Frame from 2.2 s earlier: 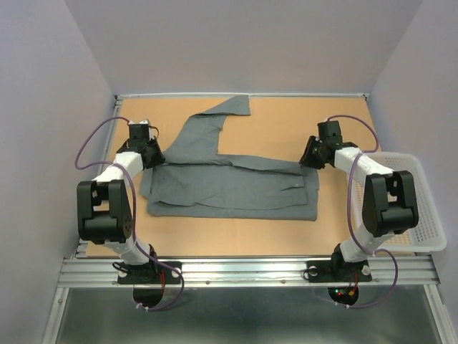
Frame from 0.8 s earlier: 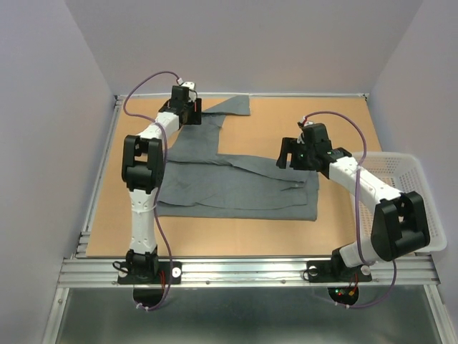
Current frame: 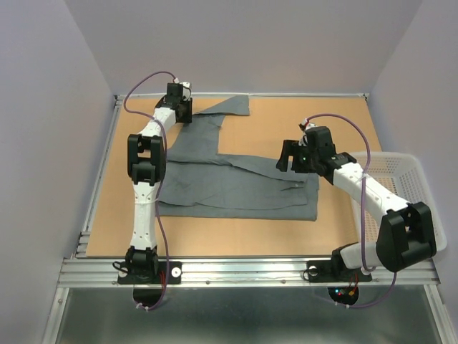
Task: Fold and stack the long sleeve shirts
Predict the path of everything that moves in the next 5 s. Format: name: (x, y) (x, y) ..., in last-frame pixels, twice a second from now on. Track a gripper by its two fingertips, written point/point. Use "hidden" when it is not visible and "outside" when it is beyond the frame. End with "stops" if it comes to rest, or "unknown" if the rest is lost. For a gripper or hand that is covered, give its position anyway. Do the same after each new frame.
grey long sleeve shirt: (223, 176) (223, 178) (225, 181) (226, 184) (226, 184) (226, 184) (227, 185) (228, 186) (229, 186) (228, 185) (226, 182)
robot's left gripper: (186, 121)/(191, 121) (203, 141)/(203, 141) (210, 151)/(210, 151) (222, 184)/(222, 184) (212, 175)/(228, 180) (180, 165)/(196, 162) (175, 166)/(192, 162) (170, 166)/(185, 160) (171, 161)/(186, 154) (169, 161)/(182, 153) (158, 167)/(170, 157)
robot's right gripper: (276, 166)/(294, 167) (269, 155)/(286, 159) (255, 137)/(268, 144) (244, 143)/(257, 147) (232, 141)/(242, 142) (235, 140)/(235, 140) (241, 140)/(241, 140) (246, 142)/(246, 142) (264, 208)/(277, 206) (291, 181)/(301, 183) (279, 159)/(287, 159)

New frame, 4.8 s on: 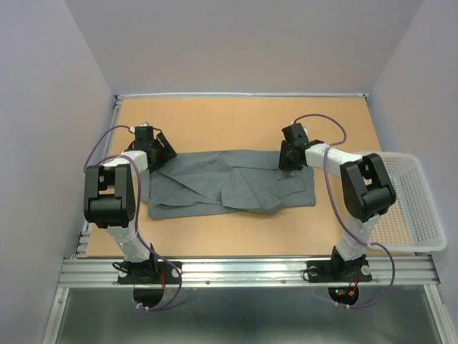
robot's left gripper: (162, 164)/(175, 155) (151, 158)/(165, 149) (149, 150)/(166, 144) (154, 150)/(171, 145) (157, 152)/(175, 148) (168, 157)/(184, 153) (170, 160)/(186, 156) (165, 149)/(182, 145) (165, 157)/(182, 153) (162, 157)/(179, 152) (193, 162)/(209, 161)
robot's right gripper: (283, 166)/(291, 167) (272, 161)/(288, 156) (266, 207)/(275, 193) (271, 211)/(273, 205) (260, 200)/(260, 200) (261, 223)/(261, 223) (256, 219)/(256, 219) (252, 167)/(252, 167) (253, 163)/(253, 163) (260, 157)/(260, 157) (261, 155)/(261, 155)

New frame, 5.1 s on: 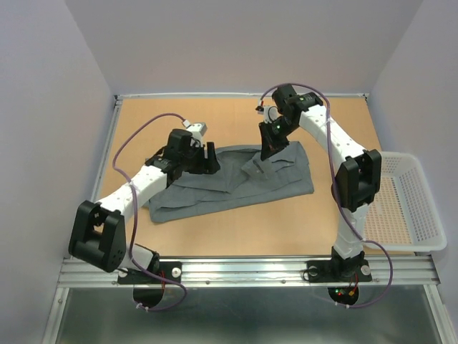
robot's left gripper: (203, 166)/(218, 166) (211, 179)/(226, 181) (211, 187)/(225, 188) (209, 190)/(223, 192) (209, 190)/(222, 192) (208, 190)/(222, 192) (208, 190)/(222, 192) (208, 190)/(222, 192) (208, 190)/(222, 192) (206, 189)/(220, 191) (204, 192)/(218, 195)
robot's right gripper: (262, 159)/(262, 159) (263, 162)/(263, 162) (266, 163)/(268, 162) (275, 150)/(283, 150) (268, 164)/(276, 168) (268, 163)/(273, 173) (260, 159)/(263, 172) (263, 160)/(263, 170) (266, 162)/(266, 169) (273, 164)/(273, 164) (280, 164)/(280, 164)

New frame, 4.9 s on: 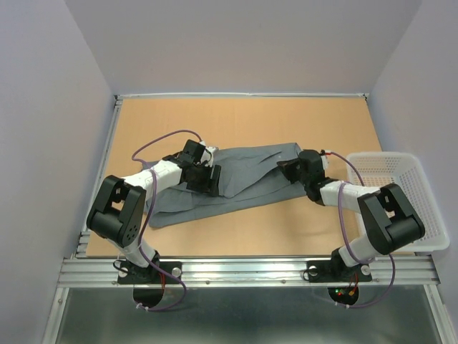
robot's left gripper: (204, 191)/(219, 194) (202, 191)/(218, 194) (191, 164)/(207, 162) (181, 180)/(193, 172) (172, 170)/(184, 162) (173, 177)/(185, 168) (172, 169)/(182, 160) (166, 168)/(178, 158) (174, 203)/(183, 193) (168, 205)/(176, 194) (166, 207)/(173, 196)
robot's right gripper: (280, 162)/(280, 162) (282, 169)/(286, 175) (270, 143)/(283, 148) (265, 153)/(273, 160) (268, 150)/(276, 155) (221, 183)/(226, 184) (231, 191)/(236, 192) (223, 181)/(227, 181) (206, 194)/(208, 193) (215, 204)/(216, 204) (206, 194)/(207, 194)

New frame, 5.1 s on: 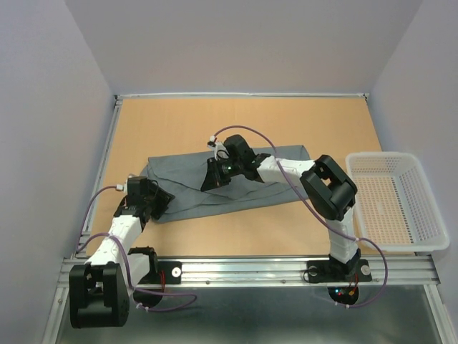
grey long sleeve shirt: (225, 182) (222, 186) (224, 186) (224, 186) (222, 180) (216, 183) (213, 186) (212, 183) (212, 168) (211, 168) (208, 166)
robot's left gripper: (166, 207)/(173, 196) (161, 208)/(166, 200) (157, 204)/(162, 195) (152, 179)/(165, 165) (165, 160)/(180, 151) (195, 118)/(212, 115) (177, 122)/(196, 116) (180, 158)/(197, 154) (183, 137)/(201, 137) (165, 129)/(189, 122) (167, 184)/(188, 174)
robot's right gripper: (201, 191)/(202, 191) (196, 211)/(197, 211) (209, 200)/(214, 198) (257, 172)/(272, 167) (260, 191)/(274, 183) (222, 223)/(232, 213) (244, 183)/(256, 176) (248, 195)/(258, 189) (241, 196)/(251, 191) (239, 203)/(247, 199) (226, 206)/(234, 202)

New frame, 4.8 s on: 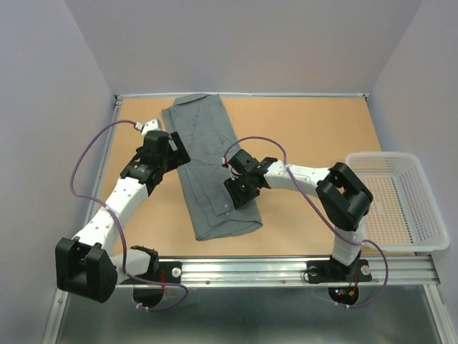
grey long sleeve shirt: (210, 167) (203, 163) (203, 163) (203, 164) (204, 164) (207, 163) (207, 163) (210, 163) (214, 164) (211, 150) (209, 145)
robot's left gripper: (164, 164)/(186, 155) (173, 198)/(192, 187) (176, 220)/(194, 207) (181, 226)/(193, 216) (184, 229)/(199, 218) (185, 231)/(200, 219) (196, 231)/(202, 227) (198, 222)/(198, 222) (203, 224)/(203, 224) (193, 186)/(193, 186) (185, 170)/(185, 170)
robot's right gripper: (234, 208)/(242, 203) (223, 203)/(232, 198) (242, 204)/(256, 203) (237, 211)/(248, 211) (239, 214)/(242, 214) (250, 209)/(250, 209) (250, 209)/(250, 209) (253, 210)/(253, 210) (260, 204)/(260, 204) (249, 169)/(249, 169) (238, 151)/(238, 151)

